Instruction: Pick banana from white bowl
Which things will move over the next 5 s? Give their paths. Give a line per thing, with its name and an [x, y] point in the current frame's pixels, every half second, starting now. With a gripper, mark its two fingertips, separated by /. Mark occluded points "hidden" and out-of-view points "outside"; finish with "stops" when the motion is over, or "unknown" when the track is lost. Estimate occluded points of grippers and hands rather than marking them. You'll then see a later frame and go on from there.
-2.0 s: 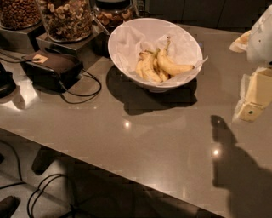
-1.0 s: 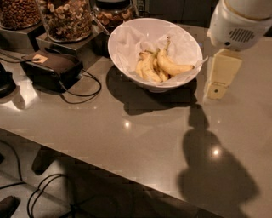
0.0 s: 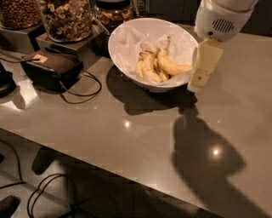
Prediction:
robot gripper: [193, 90]/[196, 30] [190, 76]/[197, 25] [185, 68]/[195, 23] [182, 67]/[192, 25] [178, 66]/[189, 28] [175, 67]/[185, 31] [172, 69]/[181, 36] [165, 76]/[176, 44] [164, 78]/[174, 49] [166, 76]/[174, 53] [169, 73]/[174, 57]

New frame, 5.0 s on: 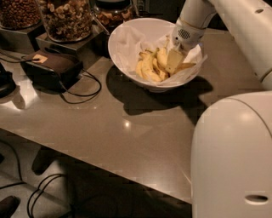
robot gripper: [169, 73]/[174, 57] [170, 72]/[174, 58] [170, 72]/[175, 59] [170, 72]/[175, 59] [170, 72]/[174, 59] [170, 72]/[174, 59] [170, 72]/[174, 59] [169, 72]/[174, 59] [169, 72]/[174, 59] [167, 73]/[174, 57] [160, 77]/[173, 50]

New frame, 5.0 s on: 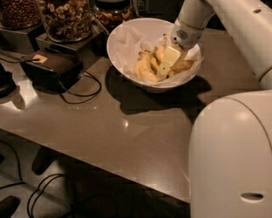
yellow banana: [171, 62] [171, 62] [171, 62] [168, 61] [166, 60] [167, 54] [168, 50] [171, 48] [172, 47] [173, 47] [175, 47]
white bowl: [154, 55] [154, 55] [153, 55] [149, 55] stops
robot gripper: [160, 77]/[173, 50] [165, 75]/[173, 55] [168, 72]/[173, 59] [165, 71]/[171, 58] [164, 70]/[169, 57] [164, 65]/[170, 52] [165, 62]/[171, 48] [168, 60]/[173, 46] [169, 60]/[174, 45] [170, 60]/[176, 45] [172, 61]/[177, 45]

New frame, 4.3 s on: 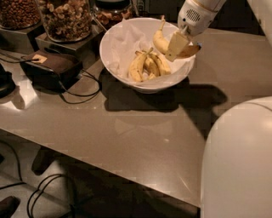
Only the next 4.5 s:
yellow banana: [173, 46] [175, 47] [177, 47] [180, 51] [188, 68] [187, 68] [193, 74] [199, 80] stops
robot gripper: [170, 60]/[175, 45] [171, 61]/[177, 45] [173, 61]/[179, 45] [176, 66]/[181, 49] [183, 82]/[189, 64] [182, 81]/[188, 64] [187, 88]/[193, 70] [192, 95]/[198, 75] stops

